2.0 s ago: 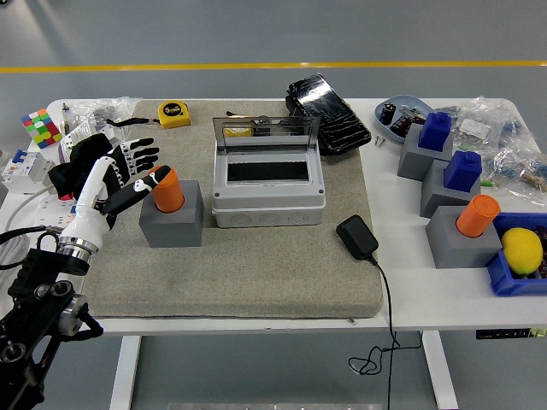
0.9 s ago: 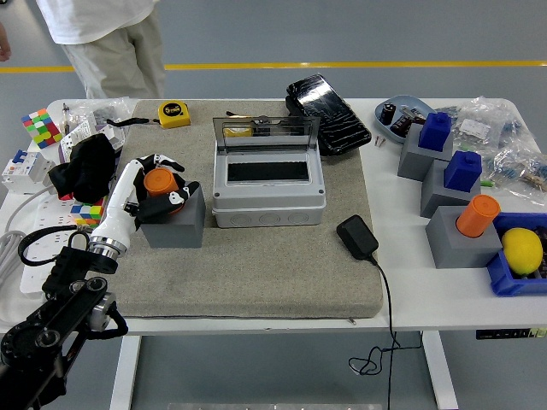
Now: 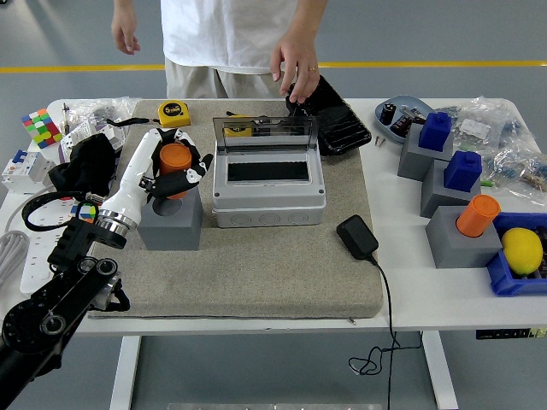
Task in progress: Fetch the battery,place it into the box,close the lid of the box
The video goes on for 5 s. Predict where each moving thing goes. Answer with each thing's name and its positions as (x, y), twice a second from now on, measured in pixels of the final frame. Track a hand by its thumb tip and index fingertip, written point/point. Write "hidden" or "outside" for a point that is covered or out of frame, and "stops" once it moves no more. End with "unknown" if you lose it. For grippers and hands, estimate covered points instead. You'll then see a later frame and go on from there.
orange cylindrical battery: (175, 171) (231, 164) (262, 160) (270, 162) (267, 169) hidden hidden hidden hidden hidden hidden
transparent hinged box lid: (267, 134) (267, 134) (267, 134) (267, 134) (267, 134) (267, 133) (267, 134) (268, 137) (271, 144) (274, 156) (275, 168)
black and white robot hand: (210, 157)/(197, 158) (259, 179)/(255, 154) (284, 175)/(286, 149) (294, 181)/(298, 142) (300, 186)/(309, 131) (295, 173)/(293, 113) (274, 135)/(258, 84) (281, 163)/(266, 120) (291, 179)/(278, 133) (292, 199)/(281, 154) (294, 214)/(284, 168)
human hand on the left: (138, 49)/(132, 54) (167, 42)/(162, 47) (147, 44)/(141, 50) (151, 47)/(146, 52) stops
human hand on the right: (276, 79)/(283, 94) (289, 106)/(302, 119) (258, 113)/(265, 130) (255, 115)/(263, 132) (254, 115)/(262, 133) (254, 115)/(262, 134) (253, 115)/(263, 138) (252, 115)/(264, 138) (254, 120)/(264, 137) stops

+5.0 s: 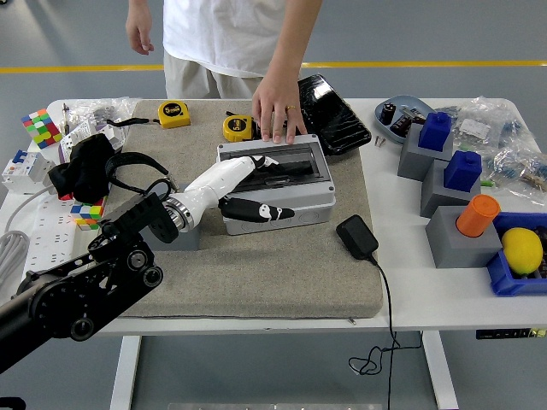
black and white robot hand: (294, 214)/(284, 168) (261, 170)/(253, 132) (149, 109)/(152, 87) (49, 99)/(61, 90) (38, 106)/(46, 97) (36, 107)/(44, 98) (29, 110)/(37, 103) (24, 115)/(32, 109) (54, 124)/(62, 117) (72, 128)/(79, 121) (79, 132)/(84, 126)
human hand on the left: (152, 49)/(147, 55) (149, 48)/(143, 53) (147, 43)/(141, 48) (163, 24)/(156, 28) (179, 6)/(173, 9) outside outside outside outside outside outside
human hand on the right: (256, 121)/(266, 140) (258, 124)/(265, 145) (259, 126)/(266, 145) (247, 118)/(255, 133) (141, 63)/(142, 73) (4, 3)/(0, 10) outside outside outside outside outside

